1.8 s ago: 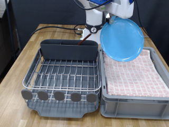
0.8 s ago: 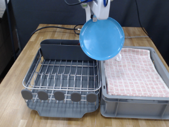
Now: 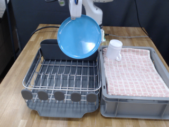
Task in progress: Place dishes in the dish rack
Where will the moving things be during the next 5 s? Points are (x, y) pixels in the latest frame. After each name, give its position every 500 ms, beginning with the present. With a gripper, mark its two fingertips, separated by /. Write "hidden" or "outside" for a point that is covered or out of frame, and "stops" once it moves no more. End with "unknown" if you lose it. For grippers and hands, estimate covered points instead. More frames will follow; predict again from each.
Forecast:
blue plate: (79, 37) (73, 36) (72, 36) (68, 36) (60, 34) (58, 35) (57, 36) (56, 38) (54, 42) (53, 48) (55, 50)
gripper: (72, 18)/(72, 18) (66, 17)/(66, 18) (65, 17)/(65, 17) (61, 17)/(61, 17) (50, 16)/(50, 16) (45, 18)/(46, 19) (45, 19)/(45, 19) (43, 21)/(44, 21) (40, 26)/(41, 27) (39, 34)/(40, 34) (42, 37)/(42, 37)

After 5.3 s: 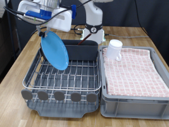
blue plate: (55, 51) (51, 51) (49, 56) (49, 58) (51, 60) (54, 64) (55, 68) (53, 68) stops
gripper: (42, 37)/(42, 37) (39, 38)/(40, 38) (39, 43)/(40, 44) (40, 46)/(41, 47) (43, 48)/(44, 48) (48, 52)/(48, 52) (50, 56)/(51, 56) (50, 56)/(54, 57) (44, 50)/(62, 53) (40, 35)/(61, 37) (38, 21)/(59, 24)

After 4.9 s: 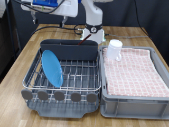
gripper: (38, 23)/(59, 26) (44, 14)/(66, 17) (61, 12)/(82, 14) (80, 13)/(99, 14) (94, 15)/(112, 14) (112, 14)/(129, 12) (120, 11)/(137, 10) (120, 15)/(137, 14) (122, 29)/(138, 27) (125, 39)/(141, 35) (122, 41)/(138, 38)

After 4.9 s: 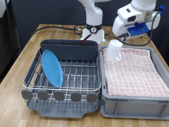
white mug: (114, 50) (114, 50) (114, 50) (114, 50) (114, 50) (114, 50) (115, 50) (116, 48) (116, 43) (114, 41) (111, 41)
gripper: (123, 41)/(139, 37) (121, 46)/(136, 43) (118, 51)/(132, 48) (116, 55)/(129, 52) (112, 58)/(126, 55) (114, 57)/(122, 56) (118, 57)/(119, 56) (120, 54)/(121, 54) (120, 49)/(121, 48) (118, 45)/(119, 45) (117, 44)/(118, 44)

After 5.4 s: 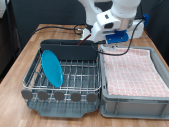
white mug: (109, 40) (105, 44) (101, 48) (98, 54) (98, 64) (96, 79) (94, 89) (94, 94) (93, 98) (93, 101) (93, 103)
gripper: (112, 47)/(113, 46) (104, 51)/(106, 51) (103, 55)/(105, 54) (99, 60)/(101, 59) (100, 70)/(102, 70) (98, 85)/(100, 84) (96, 95)/(98, 95) (95, 100)/(97, 100) (94, 104)/(96, 103) (89, 107)/(100, 105) (85, 103)/(108, 99)

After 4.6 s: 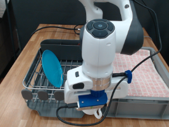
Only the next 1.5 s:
gripper: (89, 107)/(100, 105) (86, 100)/(109, 95) (86, 87)/(110, 82) (85, 76)/(111, 72)

